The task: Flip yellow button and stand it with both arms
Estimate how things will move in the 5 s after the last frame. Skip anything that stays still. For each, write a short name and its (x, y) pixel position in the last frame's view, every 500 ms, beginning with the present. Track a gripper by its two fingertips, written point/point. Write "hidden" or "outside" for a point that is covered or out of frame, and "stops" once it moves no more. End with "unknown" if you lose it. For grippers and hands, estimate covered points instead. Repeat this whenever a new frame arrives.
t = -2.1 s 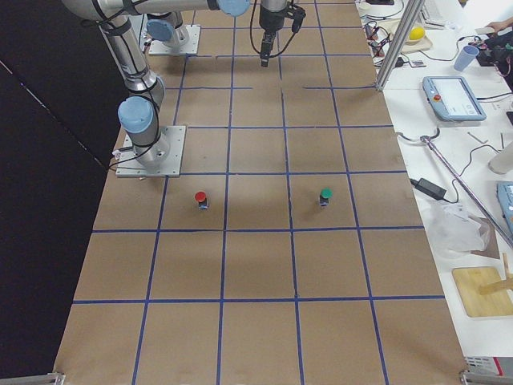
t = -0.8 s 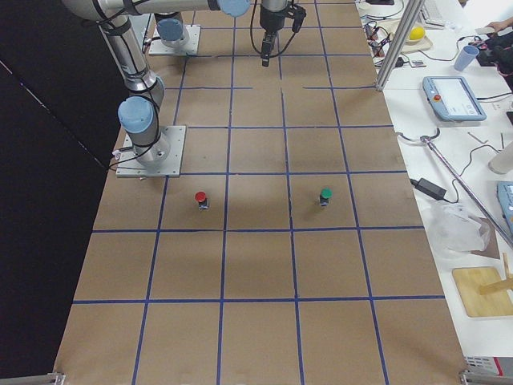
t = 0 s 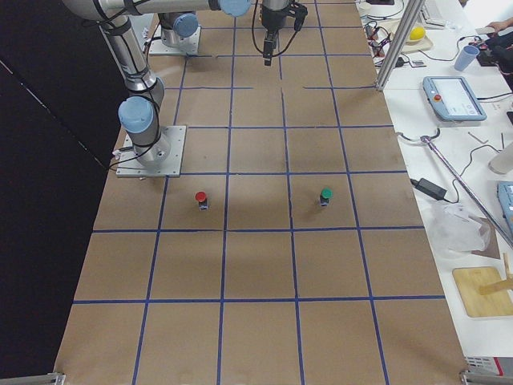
robot's left gripper: outside/(266, 4) (264, 5)/(263, 13) (262, 9)/(261, 15) (262, 12)/(261, 15) (263, 15)/(262, 16) (264, 25)/(263, 22) (259, 19)/(258, 14) (259, 11)/(257, 5) stops
robot's right gripper: (272, 49)/(267, 65) (274, 42)/(260, 56) (264, 32)/(246, 44) (261, 25)/(242, 37) (260, 25)/(242, 36) (261, 21)/(242, 32) (263, 19)/(243, 30) (266, 16)/(245, 27) (268, 12)/(247, 22) stops

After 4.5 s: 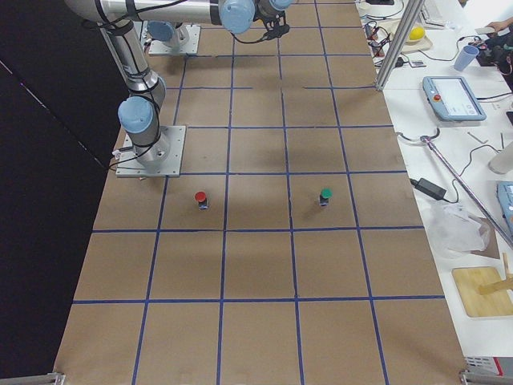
robot's left gripper: (260, 11)/(260, 4) (260, 10)/(259, 3) (258, 12)/(257, 5) (257, 12)/(257, 5) (257, 12)/(257, 5) (258, 12)/(257, 5) (258, 13)/(258, 5) (259, 13)/outside (267, 8)/outside (268, 2)/(269, 2) outside
robot's right gripper: (269, 12)/(247, 21) (268, 13)/(249, 21) (269, 12)/(251, 19) (270, 16)/(252, 23) (269, 18)/(254, 23) (266, 19)/(257, 22) (267, 19)/(257, 22) (269, 21)/(259, 24) (271, 28)/(261, 32) (271, 45)/(262, 51) (273, 66)/(268, 74)

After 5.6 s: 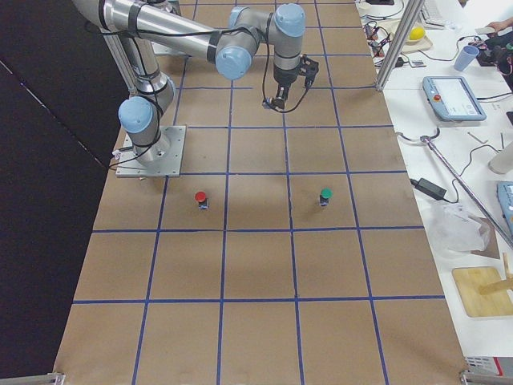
yellow push button: (273, 103) (274, 122) (276, 141) (276, 154) (274, 163) (273, 172) (275, 180) (278, 187) (278, 191) stops
robot's right gripper: (284, 99)/(281, 107) (286, 120)/(284, 128) (287, 138)/(283, 145) (290, 154)/(286, 160) (285, 167)/(279, 172) (282, 171)/(275, 175) (283, 176)/(275, 180) (287, 185)/(279, 188) (287, 189)/(278, 192) stops

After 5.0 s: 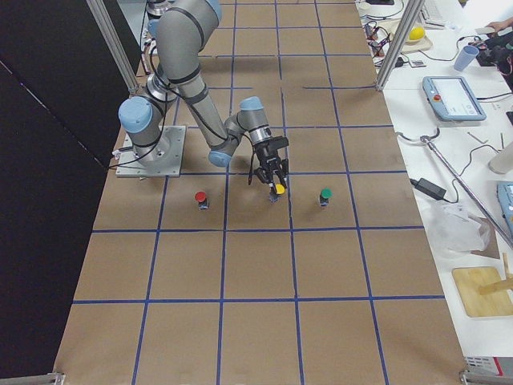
robot's right gripper: (284, 190)/(276, 193) (284, 190)/(275, 193) (284, 188)/(272, 193) (284, 186)/(270, 192) (287, 179)/(269, 187) (289, 166)/(272, 175) (296, 156)/(280, 165) (293, 136)/(281, 149) (282, 98)/(275, 112) (268, 65)/(263, 80) (262, 57)/(260, 72)

